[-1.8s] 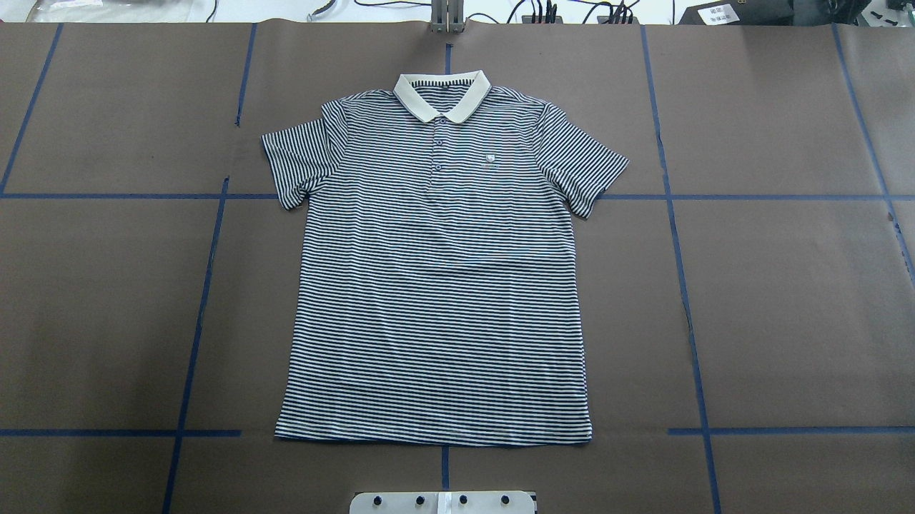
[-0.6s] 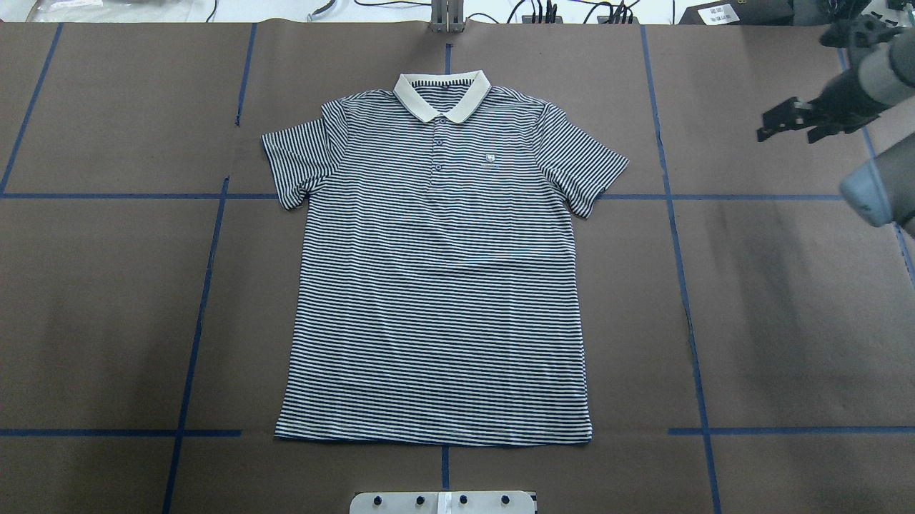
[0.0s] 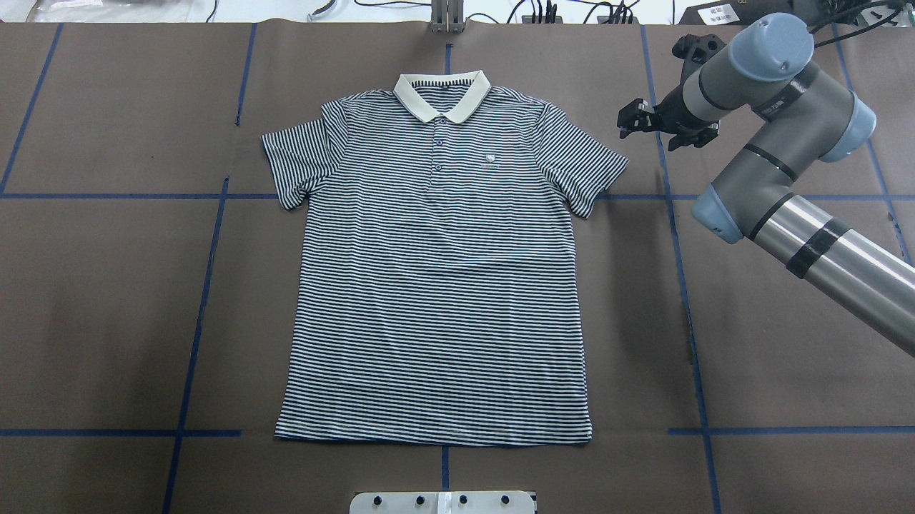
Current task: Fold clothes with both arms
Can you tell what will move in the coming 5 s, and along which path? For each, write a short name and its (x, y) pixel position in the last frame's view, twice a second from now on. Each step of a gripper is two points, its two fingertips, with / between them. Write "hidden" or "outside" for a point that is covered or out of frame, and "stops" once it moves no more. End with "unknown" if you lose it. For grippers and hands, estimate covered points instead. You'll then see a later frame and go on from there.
robot's left gripper: outside outside outside outside outside outside outside outside (129, 118)/(172, 114) (227, 132)/(265, 130) (254, 144)/(286, 144)
robot's right gripper: (622, 136)/(667, 147) (611, 153)/(649, 162) (615, 162)/(631, 166) (599, 149)/(600, 149) (533, 140)/(533, 140) (510, 131)/(510, 131) (502, 119)/(516, 125) (482, 109)/(526, 130) (544, 130)/(589, 150) (597, 152)/(643, 170) (628, 174)/(672, 190)

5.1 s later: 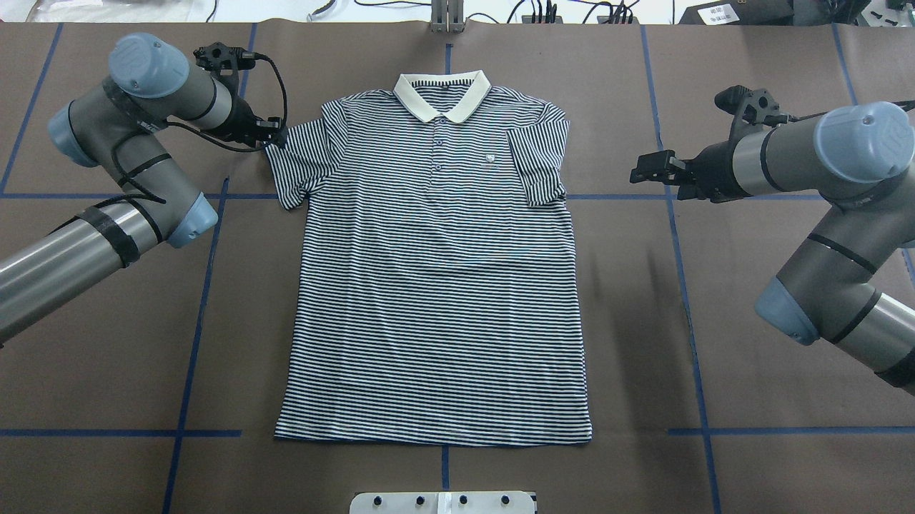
robot's left gripper: (256, 144)/(285, 145) (265, 141)/(281, 142) (266, 122)/(266, 122) (300, 128)/(301, 128) (358, 134)/(358, 134) (363, 124)/(363, 124) (353, 123)/(367, 122) (329, 145)/(364, 142) (298, 183)/(335, 180) stops
robot's right gripper: (632, 177)/(675, 192) (633, 179)/(677, 194) (629, 184)/(673, 198) (625, 184)/(668, 198) (622, 187)/(665, 201) (620, 191)/(664, 204) (619, 193)/(662, 206) (580, 198)/(623, 217) (525, 290)/(571, 317) (544, 387)/(583, 417) (564, 411)/(598, 441)

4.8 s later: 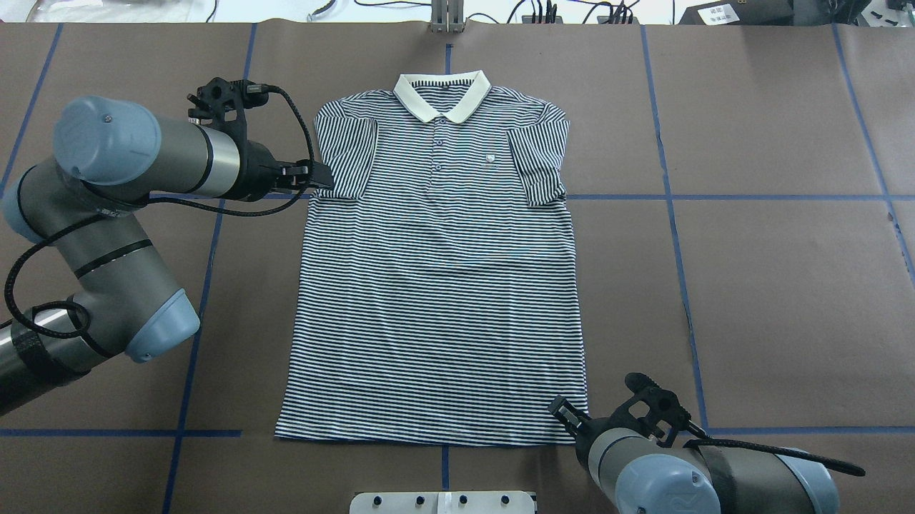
robot's left gripper: (293, 186)/(331, 183) (294, 188)/(333, 183) (294, 187)/(332, 181) (292, 229)/(330, 217) (295, 335)/(334, 323) (288, 406)/(325, 393) (270, 420)/(308, 409) (267, 430)/(303, 420) (274, 434)/(297, 428) (277, 434)/(289, 430) (283, 436)/(284, 436)
robot's right gripper: (561, 409)/(595, 440) (570, 417)/(599, 443) (581, 432)/(590, 441) stops

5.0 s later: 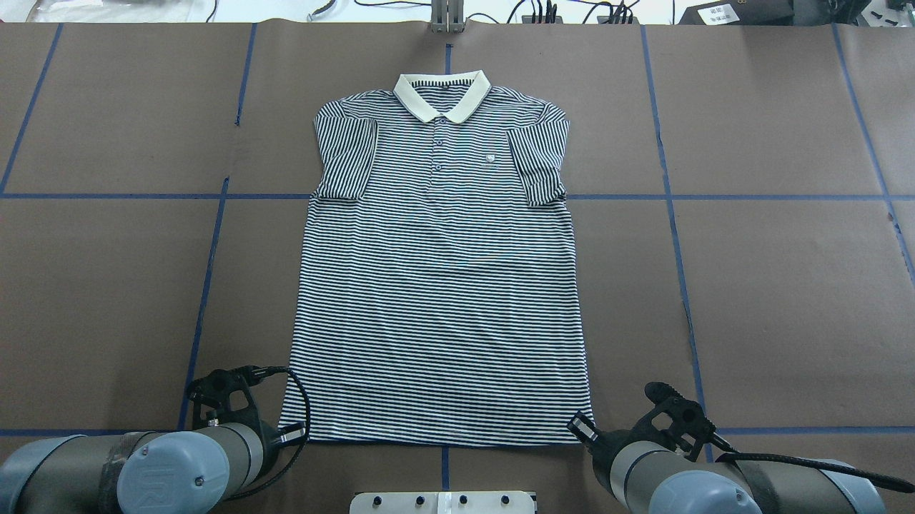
striped polo shirt: (437, 270) (447, 290) (448, 289) (448, 251) (446, 223) (444, 202) (442, 196) stops
robot's left gripper: (283, 436)/(284, 436) (302, 467)/(302, 467) (306, 462)/(306, 462) (299, 342)/(300, 342) (299, 207)/(299, 206) (300, 155)/(300, 155) (300, 131)/(300, 131) (302, 130)/(302, 130) (306, 130)/(308, 129) (312, 122)/(322, 120) (307, 122)/(319, 119)
robot's right gripper: (587, 436)/(587, 436) (601, 454)/(602, 454) (616, 430)/(617, 430) (598, 315)/(598, 315) (579, 191)/(579, 191) (569, 132)/(569, 132) (562, 112)/(562, 112) (561, 114)/(562, 114) (554, 108)/(566, 116) (556, 129)/(575, 143) (568, 209)/(591, 229)

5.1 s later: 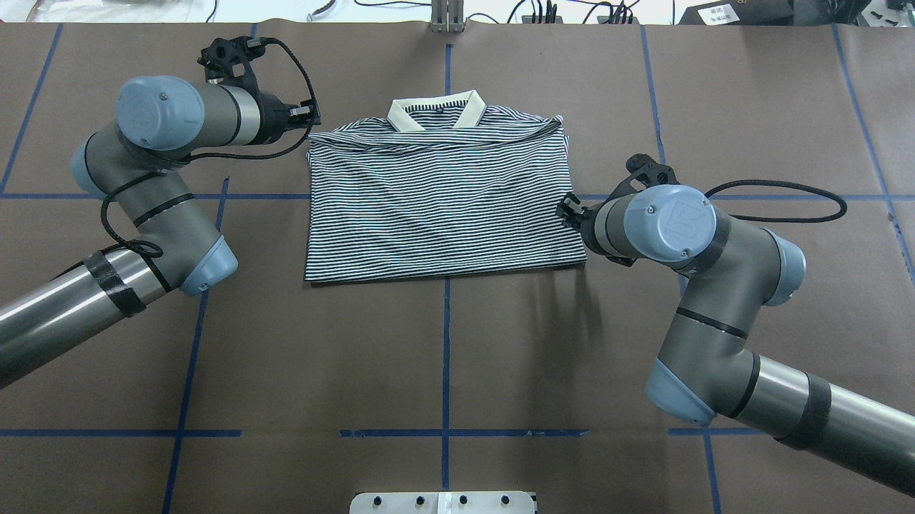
striped polo shirt: (442, 194) (442, 194) (442, 194) (442, 194) (441, 194) (443, 201) (467, 241) (501, 320) (516, 361) stops
robot's left gripper: (307, 122)/(318, 119) (305, 123)/(317, 120) (302, 125)/(314, 121) (301, 125)/(313, 122) (298, 124)/(310, 121) (299, 123)/(311, 120) (302, 120)/(314, 117) (310, 124)/(322, 120) (329, 155)/(342, 149) (327, 253)/(350, 242) (335, 334)/(362, 323)
robot's right gripper: (567, 219)/(591, 239) (564, 231)/(588, 250) (565, 232)/(588, 250) (567, 232)/(590, 250) (575, 242)/(576, 242) (571, 257)/(571, 257) (595, 343)/(595, 343) (605, 478)/(605, 478) outside (580, 339)/(635, 382) (587, 231)/(642, 269)

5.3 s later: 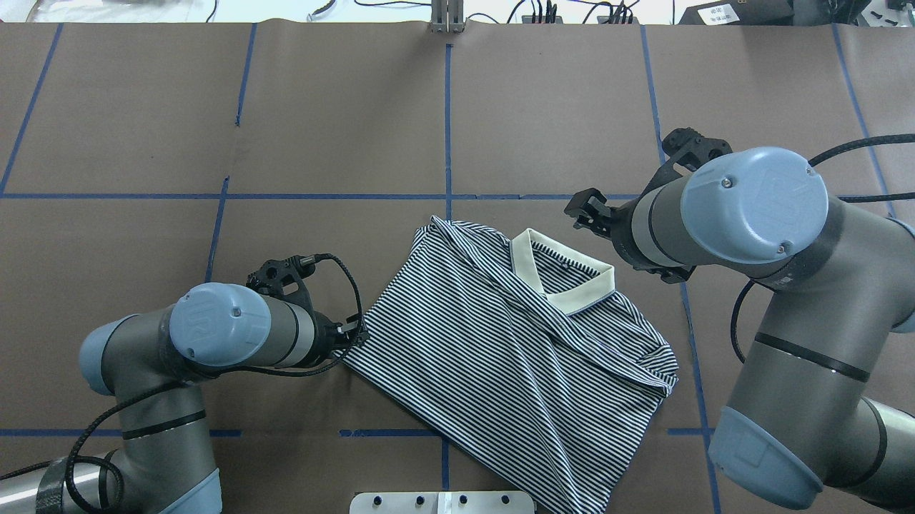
striped polo shirt: (516, 361) (516, 361) (516, 361) (507, 354) (469, 325) (426, 287) (390, 247) stops
robot's left gripper: (333, 351)/(362, 340) (335, 364)/(363, 353) (339, 357)/(357, 350) (338, 332)/(339, 331) (306, 247)/(306, 247) (309, 157)/(310, 157) (307, 109)/(310, 109) (269, 117)/(285, 116) (259, 123)/(276, 122) stops
robot's right gripper: (581, 224)/(635, 261) (578, 222)/(632, 259) (579, 222)/(632, 259) (576, 223)/(630, 259) (572, 223)/(626, 260) (571, 223)/(625, 259) (564, 225)/(618, 262) (481, 250)/(536, 279) (434, 303)/(493, 309) (406, 336)/(462, 335) (420, 352)/(474, 350)

